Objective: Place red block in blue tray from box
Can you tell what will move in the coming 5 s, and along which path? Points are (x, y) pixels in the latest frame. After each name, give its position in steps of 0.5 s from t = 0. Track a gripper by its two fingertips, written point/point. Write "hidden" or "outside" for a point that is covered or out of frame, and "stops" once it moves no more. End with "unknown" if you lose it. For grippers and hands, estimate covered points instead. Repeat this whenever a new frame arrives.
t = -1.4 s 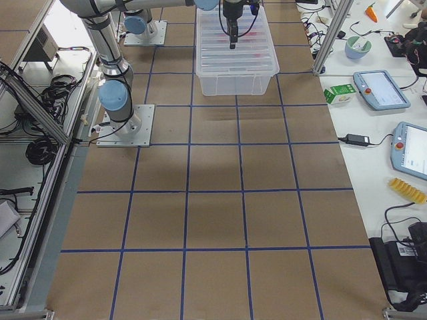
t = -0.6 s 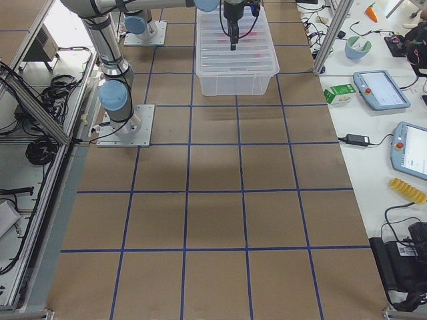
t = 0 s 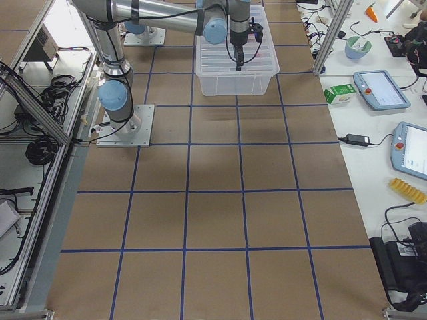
clear plastic box lid: (234, 38) (234, 41) (235, 43) (235, 46) (235, 52) (235, 58) (236, 63) stops
robot's left gripper: outside outside outside outside outside outside outside outside outside (228, 2)/(228, 10) (226, 12)/(226, 20)
robot's right gripper: (236, 59)/(239, 71) (240, 69)/(242, 81) (241, 76)/(243, 87) (243, 85)/(244, 98) (241, 99)/(242, 113) (240, 106)/(241, 119) (242, 100)/(243, 114) (244, 72)/(245, 85) (238, 38)/(238, 53) (231, 38)/(230, 53) (235, 39)/(235, 53)

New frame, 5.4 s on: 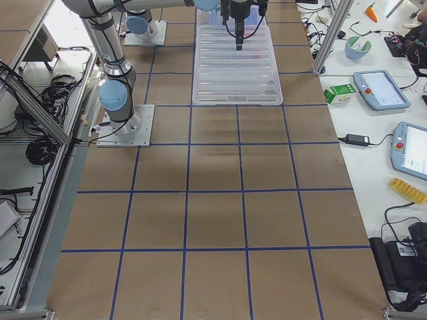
robot's left gripper: (223, 17)/(224, 25) (222, 24)/(224, 32) (221, 26)/(223, 34) (220, 30)/(222, 38) (220, 34)/(222, 42) (222, 38)/(223, 42) (227, 31)/(228, 34) (230, 10)/(231, 13) outside (232, 4)/(231, 7) (233, 14)/(232, 16)

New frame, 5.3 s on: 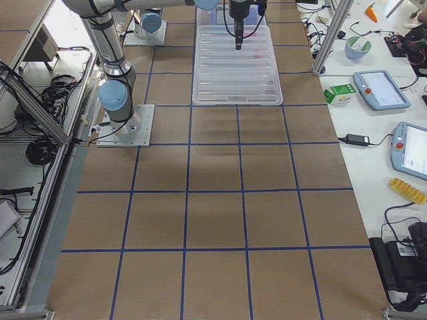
clear plastic box lid: (236, 63) (236, 63) (236, 63) (236, 62) (236, 60) (235, 56) (235, 49) (235, 42) (234, 38) stops
robot's left gripper: (233, 13)/(232, 16) outside/(234, 4) outside outside outside stops
robot's right gripper: (238, 36)/(239, 50) (240, 56)/(240, 71) (236, 89)/(236, 106) (233, 110)/(232, 127) (232, 110)/(231, 126) (232, 102)/(232, 117) (234, 92)/(235, 106) (236, 81)/(236, 94) (237, 75)/(237, 88) (241, 56)/(242, 70) (237, 34)/(239, 47)

